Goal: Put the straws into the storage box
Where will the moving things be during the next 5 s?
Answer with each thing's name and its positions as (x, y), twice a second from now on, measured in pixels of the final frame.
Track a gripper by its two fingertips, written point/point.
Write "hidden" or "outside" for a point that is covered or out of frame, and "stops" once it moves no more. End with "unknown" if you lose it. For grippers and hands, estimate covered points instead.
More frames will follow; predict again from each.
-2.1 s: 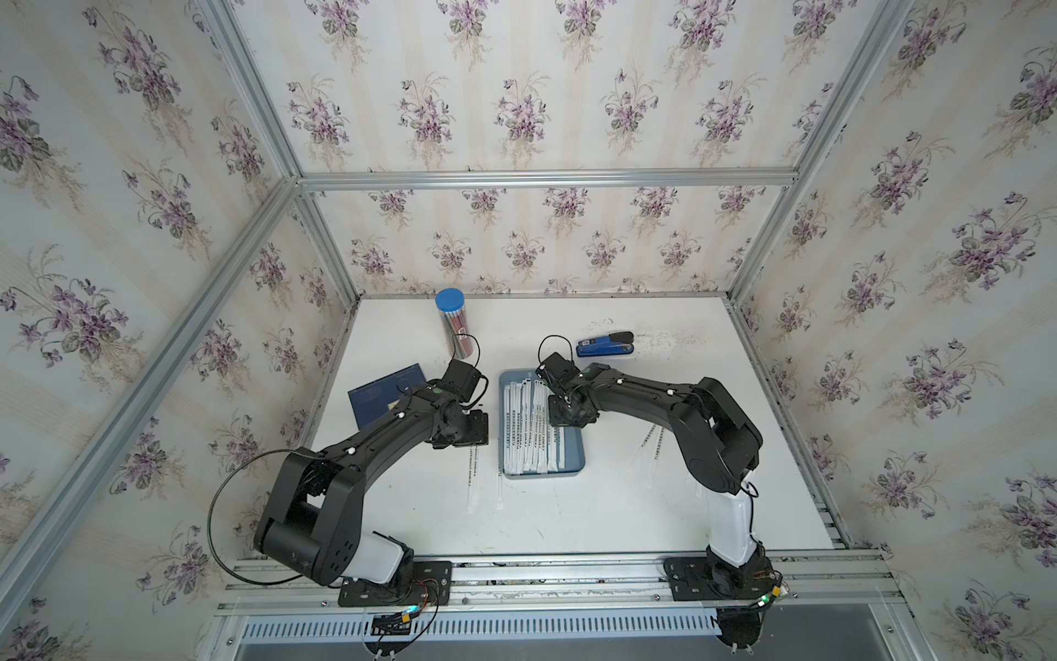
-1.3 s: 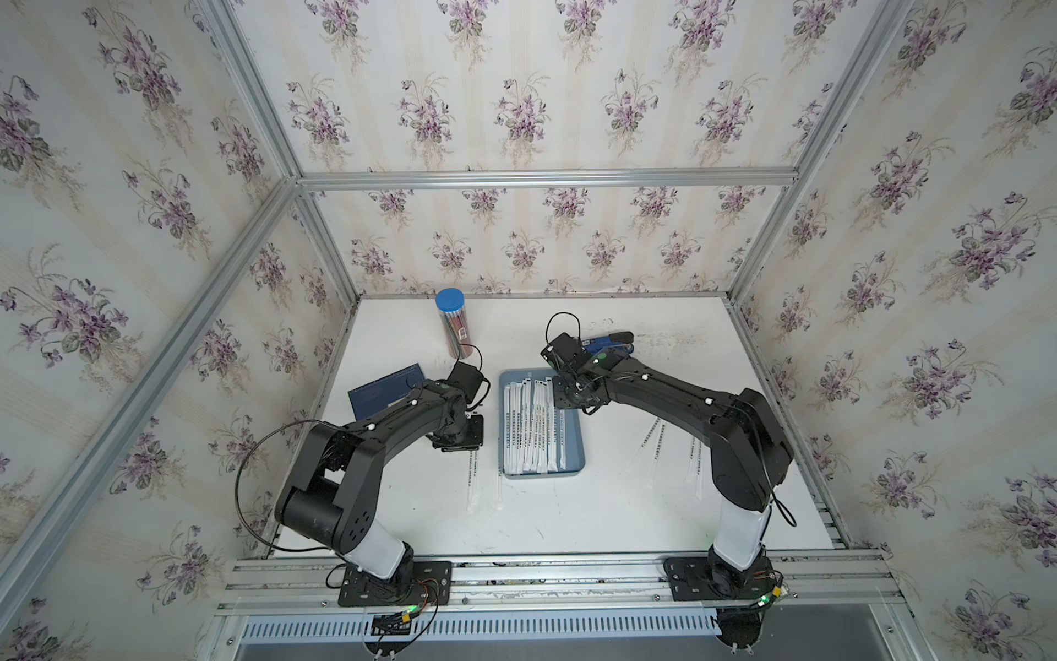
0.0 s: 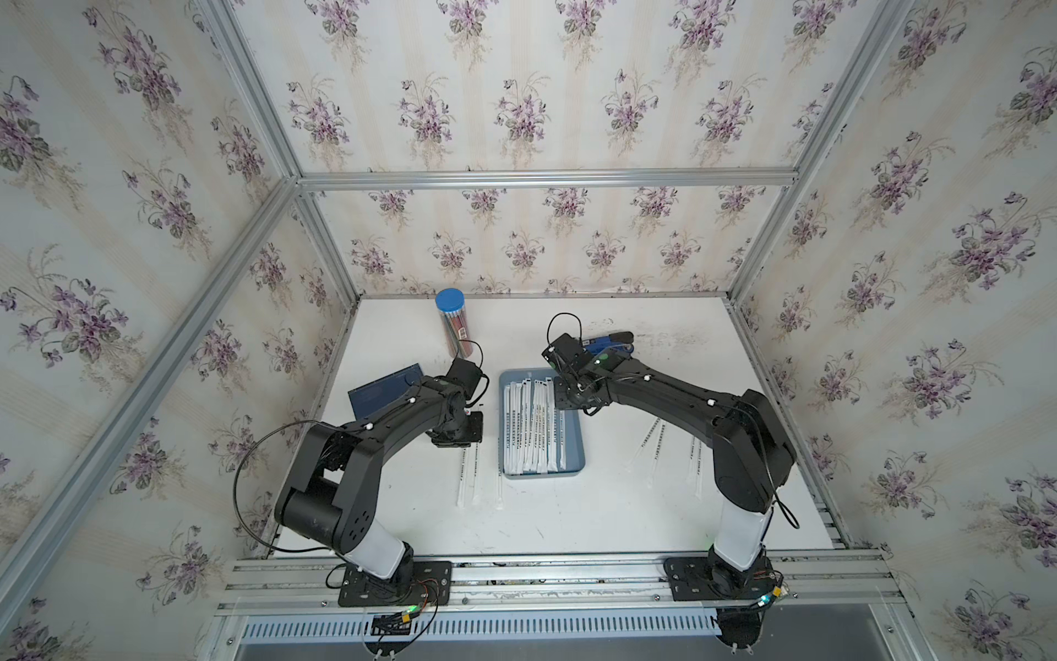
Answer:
paper-wrapped straw: (462, 456) (489, 430) (547, 421) (557, 425) stops
paper-wrapped straw: (651, 431) (651, 431) (651, 431) (651, 431) (651, 431) (651, 431) (651, 431) (651, 431) (640, 428) (606, 415) (571, 406)
robot's left gripper: (466, 442)/(468, 442) (492, 409)/(494, 409) (552, 408)/(554, 408) (564, 415)/(565, 415) (566, 416)/(568, 415) (562, 410)/(568, 409) (494, 394)/(528, 394) (452, 412)/(487, 409) (451, 416)/(486, 413) stops
robot's right gripper: (569, 398)/(572, 398) (585, 384)/(588, 384) (603, 387)/(606, 387) (602, 386)/(604, 387) (601, 387)/(604, 388) (607, 398)/(610, 398) (639, 437)/(646, 439) (640, 442)/(648, 444) (639, 437)/(642, 438) (618, 415)/(620, 415) (566, 412)/(568, 412)

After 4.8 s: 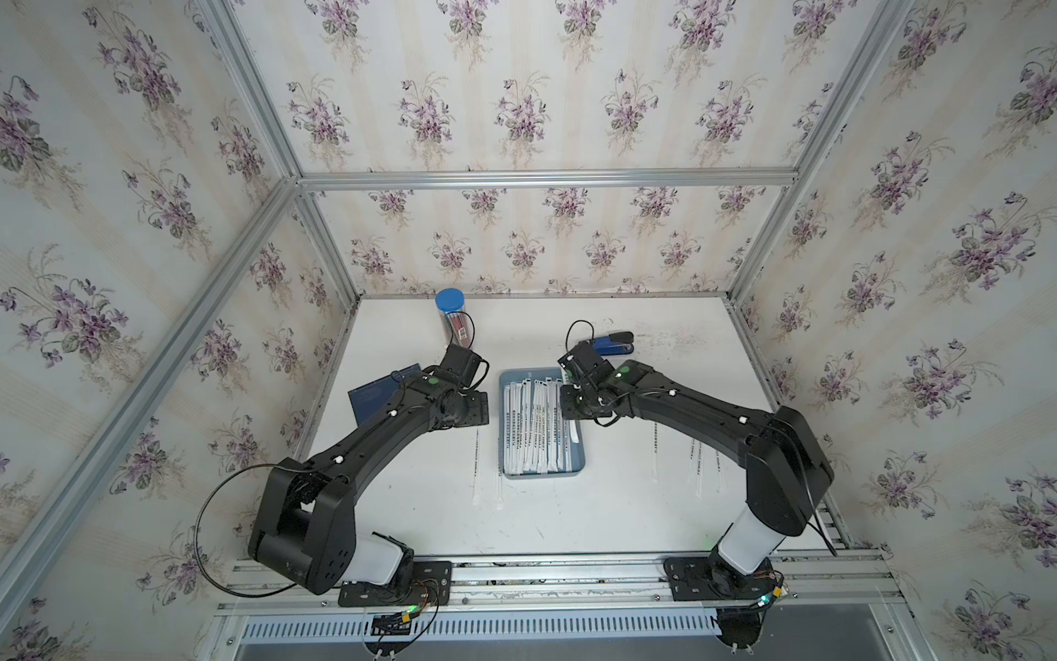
paper-wrapped straw: (656, 438) (656, 438) (656, 438) (656, 438) (656, 438) (656, 438) (654, 438) (654, 437) (650, 432) (608, 420) (541, 417)
robot's right gripper: (571, 407)/(573, 407) (566, 422)/(568, 422) (570, 427)/(573, 427) (575, 411)/(582, 410) (650, 432)/(661, 434) (649, 433)/(659, 435) (649, 433)/(656, 435) (649, 432)/(657, 433) (650, 431)/(655, 433) (625, 406)/(629, 407) (530, 404)/(533, 405)

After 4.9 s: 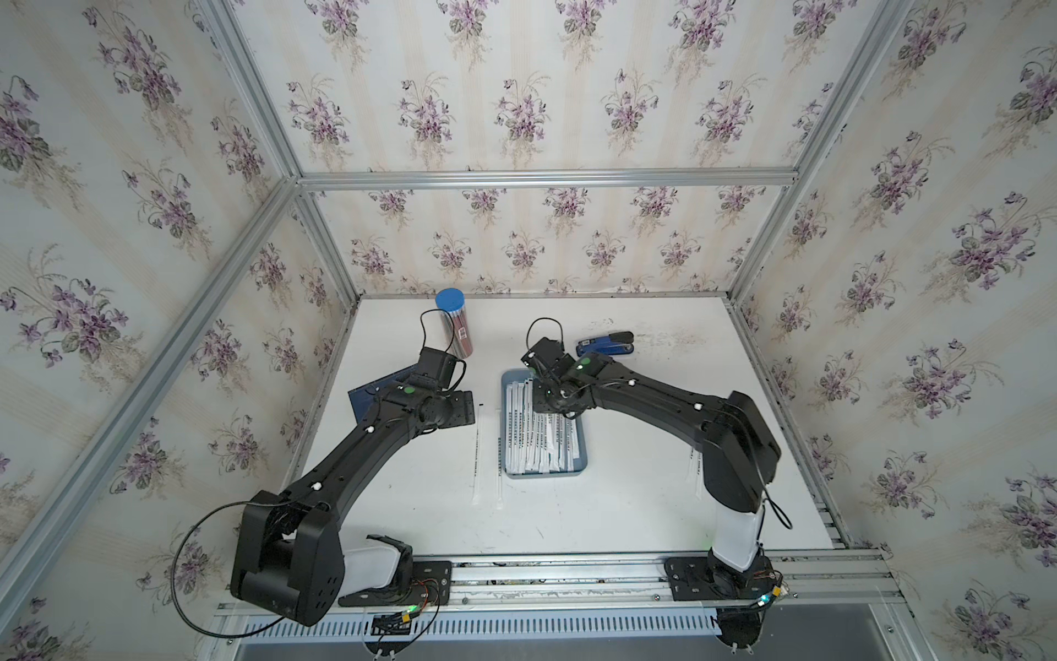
paper-wrapped straw: (547, 415) (525, 424) stops
robot's left gripper: (434, 417)/(469, 411) (427, 422)/(461, 414) (428, 422)/(462, 415) (428, 421)/(462, 414) (431, 423)/(465, 415) (434, 422)/(467, 415) (435, 421)/(468, 414) (435, 421)/(468, 414) (433, 420)/(466, 413) (448, 447)/(470, 444) (466, 450)/(482, 450)
robot's right gripper: (547, 401)/(550, 401) (515, 420)/(518, 420) (508, 425)/(513, 425) (529, 395)/(537, 395) (569, 356)/(575, 357) (564, 359)/(572, 360) (565, 362)/(569, 362) (564, 378)/(567, 378) (563, 369)/(571, 369) (570, 389)/(579, 390) (571, 389)/(580, 390)

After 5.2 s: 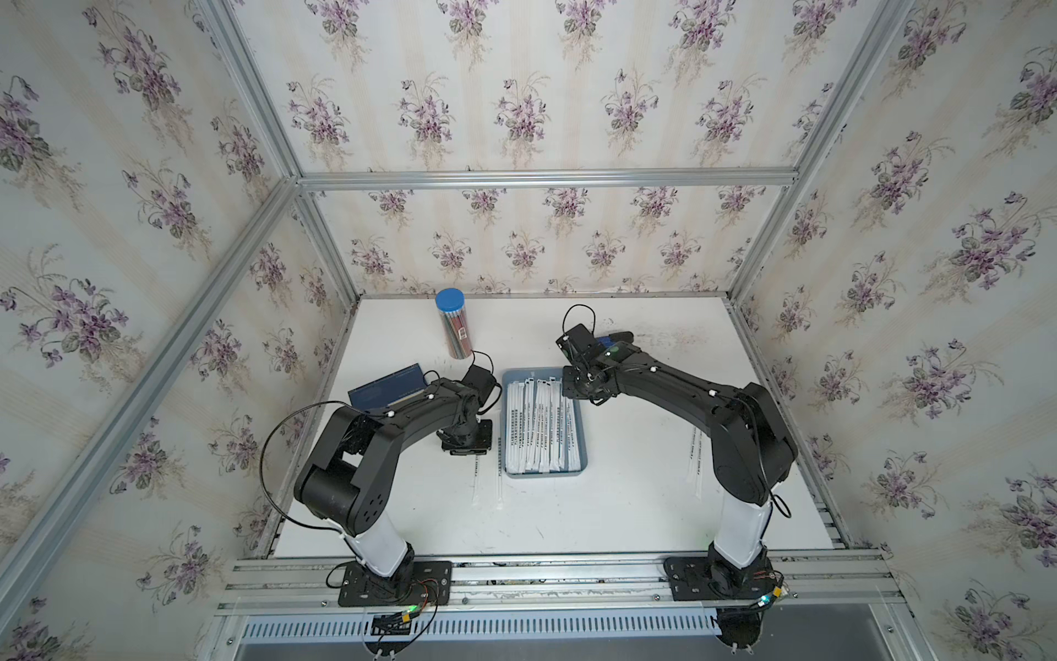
paper-wrapped straw: (477, 453) (475, 452) (482, 444) (509, 423) (524, 423) (519, 425) (519, 425) (519, 425) (527, 425) stops
paper-wrapped straw: (500, 458) (500, 458) (500, 458) (500, 458) (500, 458) (500, 458) (500, 458) (500, 458) (500, 458) (500, 456) (500, 424)
robot's left gripper: (468, 453)/(482, 453) (472, 455)/(475, 455) (476, 441)/(478, 441) (518, 409)/(520, 408) (522, 413)/(525, 412) (516, 415)/(521, 415) (491, 397)/(510, 395) (402, 424)/(432, 413) (400, 426)/(429, 413) (407, 425)/(434, 413) (398, 412)/(426, 399)
robot's right gripper: (572, 389)/(581, 389) (573, 390)/(581, 391) (575, 389)/(582, 390) (591, 374)/(598, 375) (592, 380)/(599, 380) (590, 382)/(597, 383) (545, 396)/(553, 397) (482, 437)/(489, 436) (493, 451)/(503, 449) (495, 449)/(499, 448) (489, 416)/(493, 416)

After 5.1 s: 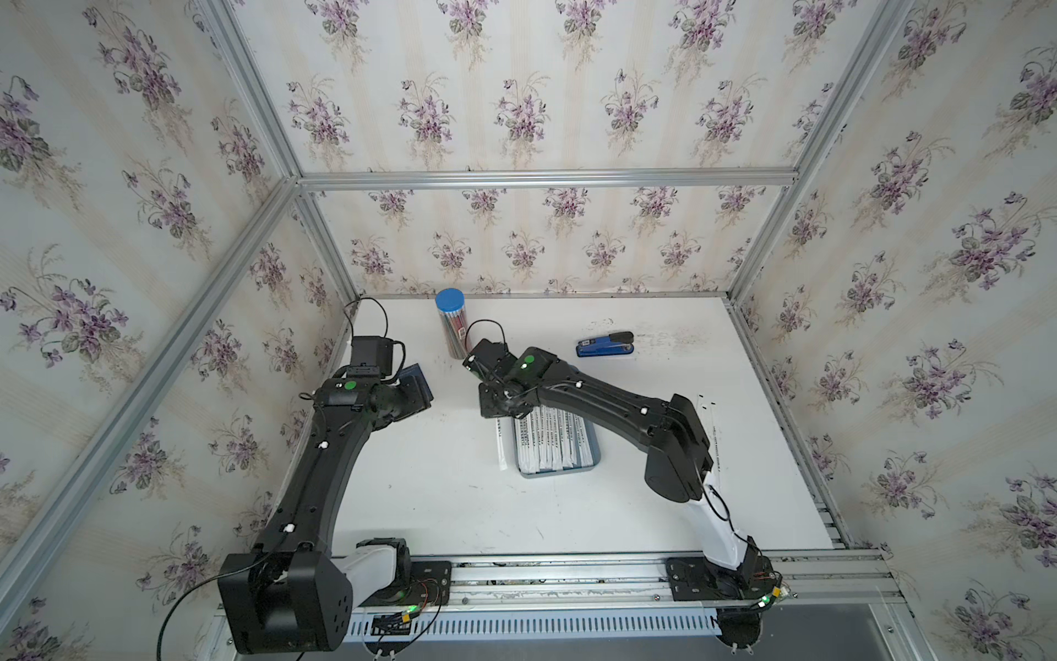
paper-wrapped straw: (500, 420) (520, 418) (539, 417) stops
paper-wrapped straw: (694, 440) hidden hidden hidden (694, 440) (694, 440) (693, 440) (692, 440) (666, 429) (638, 418) (567, 414)
robot's left gripper: (398, 410)/(426, 397) (461, 413)/(488, 408) (474, 415)/(501, 409) (471, 414)/(499, 409) (460, 404)/(492, 401) (436, 402)/(477, 400) (443, 404)/(482, 401) (442, 404)/(482, 401) (441, 403)/(483, 401) (441, 404)/(482, 402) (450, 413)/(490, 411)
robot's right gripper: (495, 407)/(498, 407) (542, 400)/(545, 399) (533, 402)/(536, 402) (534, 413)/(539, 412) (563, 388)/(573, 389) (673, 419)/(687, 424) (688, 438)/(699, 442) (686, 442)/(695, 445) (685, 441)/(688, 442) (651, 422)/(652, 422) (555, 412)/(556, 412)

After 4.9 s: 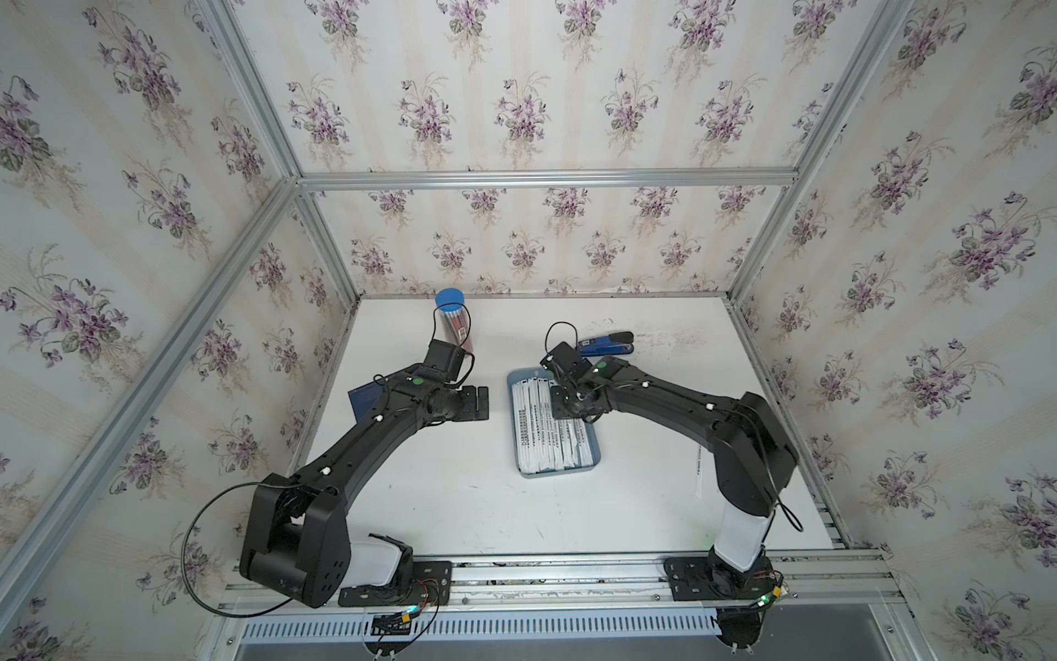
paper-wrapped straw: (570, 413) (550, 421) stops
paper-wrapped straw: (699, 453) (699, 453) (699, 453) (699, 453) (696, 451) (694, 450) (662, 438) (575, 416) (559, 421) stops
robot's left gripper: (447, 410)/(487, 407) (467, 434)/(503, 430) (473, 431)/(508, 428) (469, 412)/(508, 413) (507, 426)/(541, 430) (505, 428)/(540, 433) (498, 424)/(534, 429) (472, 423)/(511, 425) (459, 426)/(498, 425) (458, 424)/(498, 422) (474, 410)/(514, 413)
robot's right gripper: (566, 408)/(567, 408) (542, 424)/(543, 424) (541, 420)/(549, 419) (660, 422)/(672, 428) (696, 441)/(707, 447) (697, 442)/(701, 443) (662, 423)/(664, 423) (572, 395)/(574, 395) (547, 414)/(548, 413) (543, 409)/(552, 408) (636, 399)/(650, 403)

